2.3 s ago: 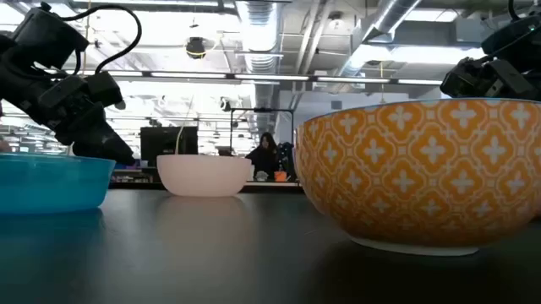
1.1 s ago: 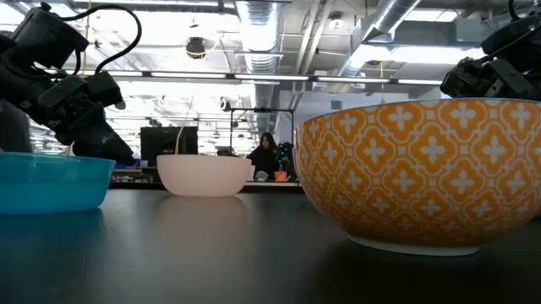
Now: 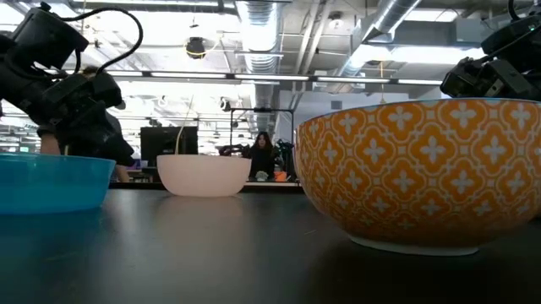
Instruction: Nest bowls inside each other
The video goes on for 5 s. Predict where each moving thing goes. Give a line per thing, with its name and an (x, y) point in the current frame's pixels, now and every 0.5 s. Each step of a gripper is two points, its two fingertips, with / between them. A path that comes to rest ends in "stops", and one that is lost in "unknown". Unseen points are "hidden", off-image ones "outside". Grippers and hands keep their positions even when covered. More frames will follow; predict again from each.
pale pink plastic bowl: (204, 175) (204, 175) (204, 175) (204, 175) (204, 175) (204, 175) (204, 175) (208, 167) (239, 128) (309, 105) (326, 133)
robot's left gripper: (129, 159)/(129, 149) (129, 158)/(139, 140) (147, 116)/(152, 101) (128, 109)/(138, 107) (129, 116)/(138, 114) (129, 116)/(138, 113) (128, 116)/(138, 113) (129, 116)/(138, 113) (133, 113)/(143, 110) (143, 119)/(153, 115) (147, 119)/(157, 114)
robot's right gripper: (416, 138)/(416, 138) (416, 138)/(416, 138) (387, 54)/(387, 55) (280, 60)/(280, 60) (230, 109)/(236, 112) (227, 138)/(243, 144) (232, 165)/(247, 171) (241, 168)/(242, 169) (266, 124)/(266, 124) (334, 113)/(334, 113) (349, 141)/(349, 141)

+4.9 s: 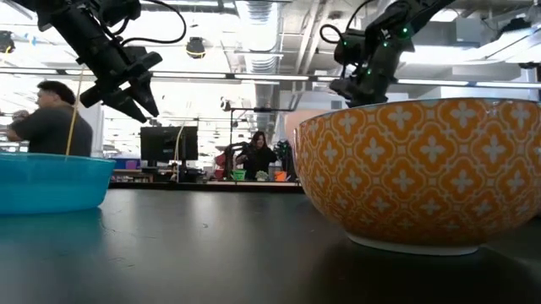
robot's left gripper: (147, 119)/(157, 114) (147, 120)/(157, 114) (147, 120)/(157, 114) (147, 119)/(157, 114) (147, 119)/(157, 114) (147, 119)/(158, 114) (149, 119)/(159, 113) (149, 119)/(159, 113) (150, 118)/(160, 113) (157, 113)/(167, 106) (157, 113)/(167, 106)
robot's right gripper: (347, 139)/(347, 139) (356, 148)/(356, 148) (356, 148)/(362, 150) (361, 138)/(369, 141) (362, 132)/(363, 132) (369, 141)/(370, 141) (362, 145)/(362, 145) (357, 131)/(357, 131) (441, 93)/(441, 93) (471, 128)/(477, 131) (468, 144)/(469, 148)

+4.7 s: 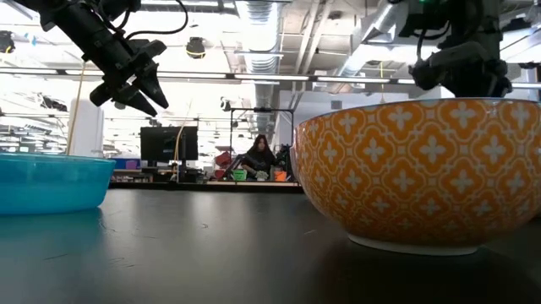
off-white bowl: hidden hidden hidden (377, 68) (368, 85) (353, 113) (339, 141) hidden hidden hidden hidden
robot's right gripper: (470, 133)/(476, 137) (464, 156)/(462, 158) (450, 173)/(448, 174) (421, 110)/(421, 110) (354, 87)/(354, 87) (356, 122)/(356, 122) (354, 135)/(355, 136) (354, 134)/(360, 137) (353, 115)/(359, 120) (369, 137)/(370, 137) (361, 109)/(361, 109)

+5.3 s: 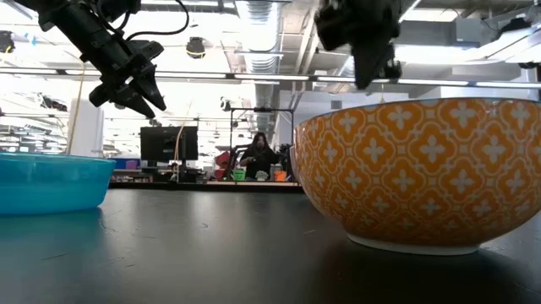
orange patterned bowl: (424, 174) (424, 174) (424, 174) (389, 121) (362, 115) (339, 124) (339, 150) hidden hidden hidden hidden
robot's left gripper: (155, 115)/(165, 108) (163, 110)/(170, 102) (165, 108)/(170, 98) (165, 107)/(170, 98) (165, 108)/(171, 99) (163, 110)/(171, 101) (162, 111)/(171, 102) (161, 111)/(171, 102) (162, 110)/(171, 102) (156, 116)/(162, 109) (146, 122)/(149, 116)
robot's right gripper: (364, 77)/(365, 79) (384, 50)/(376, 78) (400, 159)/(386, 175) (375, 155)/(374, 156) (345, 73)/(345, 73) (340, 118)/(340, 118) (345, 151)/(345, 151) (342, 153)/(344, 154) (343, 136)/(347, 139) (234, 63)/(239, 73) (134, 42)/(140, 60)

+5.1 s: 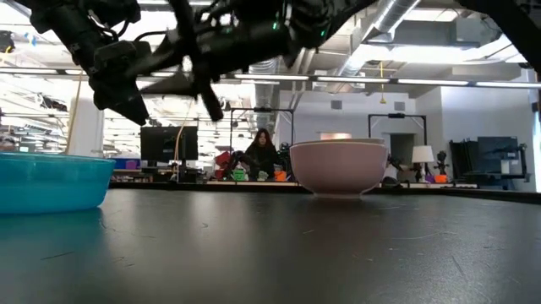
translucent blue bowl: (35, 183) (35, 183) (35, 183) (30, 176) (23, 160) (91, 96) (211, 35) (289, 39) (318, 74) (331, 111) (335, 133)
robot's left gripper: (145, 122)/(149, 116) (145, 122)/(149, 115) (143, 122)/(150, 113) (142, 118)/(148, 109) (138, 116)/(143, 106) (134, 118)/(139, 109) (146, 113)/(150, 107) (175, 102)/(179, 95) (169, 109)/(173, 102) (165, 110)/(173, 105) (164, 111)/(174, 104)
robot's right gripper: (131, 60)/(138, 77) (133, 107)/(149, 129) (135, 115)/(156, 139) (82, 137)/(111, 161) (62, 174)/(79, 183) (126, 118)/(126, 118) (239, 50)/(239, 50) (310, 56)/(310, 56) (324, 86)/(324, 86) (336, 125)/(336, 125) (340, 139)/(340, 139)

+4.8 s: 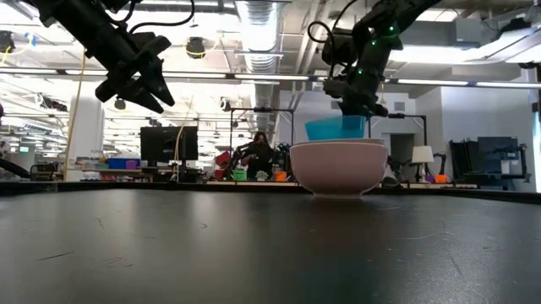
translucent blue bowl: (336, 132) (334, 134) (336, 138) (337, 142) (337, 147) stops
robot's left gripper: (164, 111)/(173, 104) (164, 111)/(174, 104) (164, 111)/(174, 104) (162, 114)/(171, 107) (162, 114)/(171, 106) (164, 112)/(173, 105) (187, 86)/(194, 79) (175, 82)/(180, 74) (160, 85)/(163, 72) (142, 99)/(144, 87) (140, 109)/(139, 97)
robot's right gripper: (341, 139)/(341, 139) (340, 139)/(340, 139) (339, 139)/(341, 139) (339, 139)/(344, 140) (345, 124)/(352, 128) (350, 58)/(349, 66) (382, 52)/(380, 59) (404, 35)/(399, 40) (414, 55)/(410, 61) (420, 87)/(416, 93) (415, 108)/(413, 113)

